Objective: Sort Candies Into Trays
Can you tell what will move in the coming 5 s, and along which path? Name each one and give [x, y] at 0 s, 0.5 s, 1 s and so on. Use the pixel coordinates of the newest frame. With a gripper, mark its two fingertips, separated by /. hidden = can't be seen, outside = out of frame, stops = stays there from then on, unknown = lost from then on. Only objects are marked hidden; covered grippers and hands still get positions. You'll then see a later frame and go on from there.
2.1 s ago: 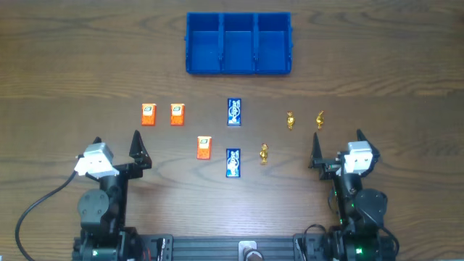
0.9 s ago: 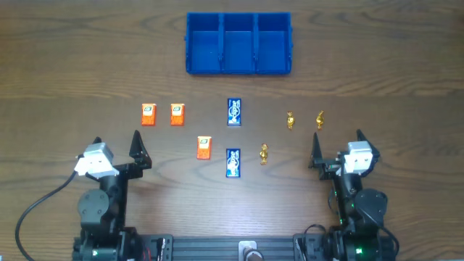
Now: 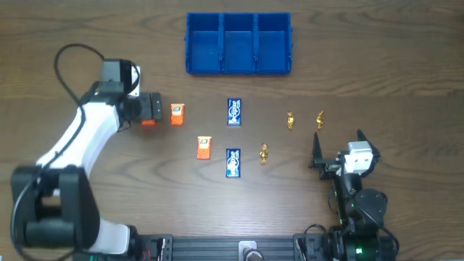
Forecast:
orange Tic Tac box: [149, 115] hidden hidden hidden hidden [204, 46] [205, 53] stops
orange Tic Tac box: [178, 115] [178, 115] [178, 115] [178, 115] [178, 115] [178, 115] [178, 115] hidden hidden hidden [206, 53]
robot's left gripper: [128, 100]/[161, 99] [140, 106]/[167, 110] [146, 108]/[161, 110] [148, 101]/[158, 101] [191, 2]/[203, 2] [197, 23]/[216, 23] [164, 68]/[189, 67] [171, 111]/[191, 110] [178, 111]/[188, 111] [186, 17]/[198, 17] [197, 27]/[215, 27]

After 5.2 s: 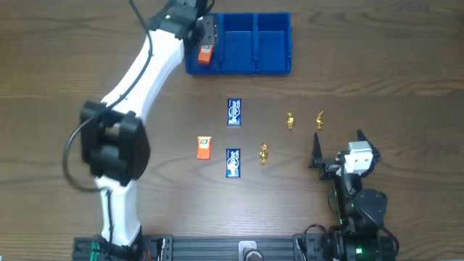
orange Tic Tac box: [204, 148] hidden hidden hidden hidden [199, 59] stops
robot's left gripper: [193, 24]/[217, 24] [193, 134]/[225, 136] [201, 143]/[219, 143] [206, 133]/[217, 134] [189, 21]/[202, 20] [193, 33]/[217, 31] [183, 13]/[225, 15] [86, 96]/[127, 90] [95, 128]/[136, 126] [103, 130]/[143, 131] [103, 130]/[144, 131]

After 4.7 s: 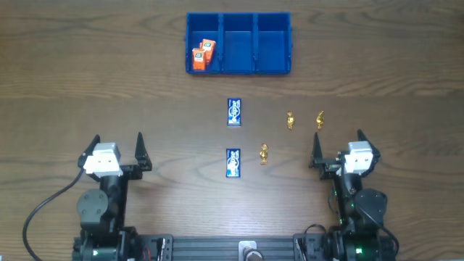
blue Eclipse gum pack: [233, 163] [233, 163] [233, 163] [233, 163] [233, 154] [235, 117] [238, 68] [238, 51] [237, 51] [237, 51] hidden
blue Eclipse gum pack: [234, 112] [234, 112] [234, 112] [234, 112] [234, 112] [234, 112] [234, 112] [234, 112] [234, 112] [234, 112] [236, 83]
robot's right gripper: [317, 134]/[357, 130] [289, 120]/[326, 109] [218, 145]/[251, 137] [219, 166]/[248, 164] [228, 164]/[238, 164] [239, 37]/[252, 37] [235, 31]/[245, 30] [228, 42]/[264, 38] [219, 104]/[252, 101] [225, 112]/[245, 110] [229, 78]/[241, 77]

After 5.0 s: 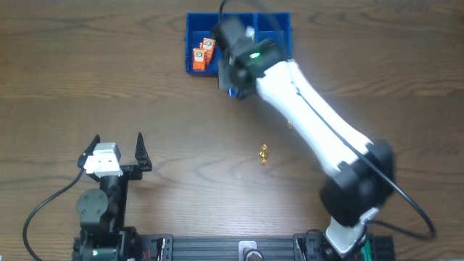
blue Eclipse gum pack: [236, 83] [238, 63] [241, 47] [240, 51] [241, 50] [241, 50] [241, 50] [241, 50] [246, 55] stops
gold-wrapped candy: [264, 154] [264, 154] [264, 154] [264, 154] hidden hidden hidden hidden [265, 54] stops
robot's right gripper: [229, 78]/[241, 77] [238, 21]/[249, 21] [226, 29]/[254, 27] [256, 91]/[292, 90] [249, 153]/[277, 155] [258, 153]/[271, 154] [264, 147]/[269, 147] [278, 24]/[284, 25] [278, 31]/[307, 31] [281, 122]/[305, 122] [281, 116]/[303, 116]

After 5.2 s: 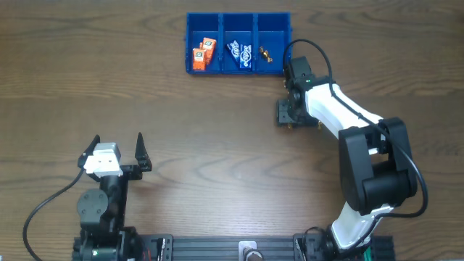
gold-wrapped candy: [290, 120] [291, 120] hidden [273, 61] [273, 61] [273, 61] [273, 61] [273, 61] [273, 61] [274, 62] [277, 65]
gold-wrapped candy: [320, 120] [320, 120] [320, 120] [320, 120] [320, 120] [320, 120] [320, 120] [320, 120] hidden hidden [269, 52]
robot's right gripper: [282, 118]/[302, 118] [289, 119]/[295, 119] [277, 16]/[283, 17] [266, 31]/[287, 31] [327, 101]/[353, 105] [312, 121]/[335, 123] [312, 119]/[332, 119] [316, 120]/[321, 121] [279, 8]/[285, 8] [265, 29]/[288, 30] [349, 28]/[398, 36]

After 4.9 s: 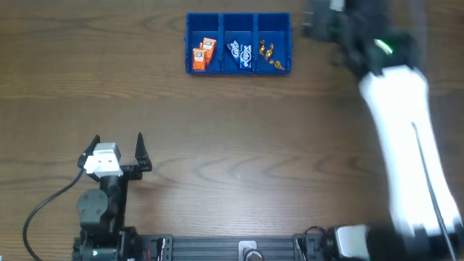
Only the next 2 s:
robot's right gripper: [311, 9]/[356, 12] [338, 122]/[380, 127] [319, 133]/[358, 131] stops

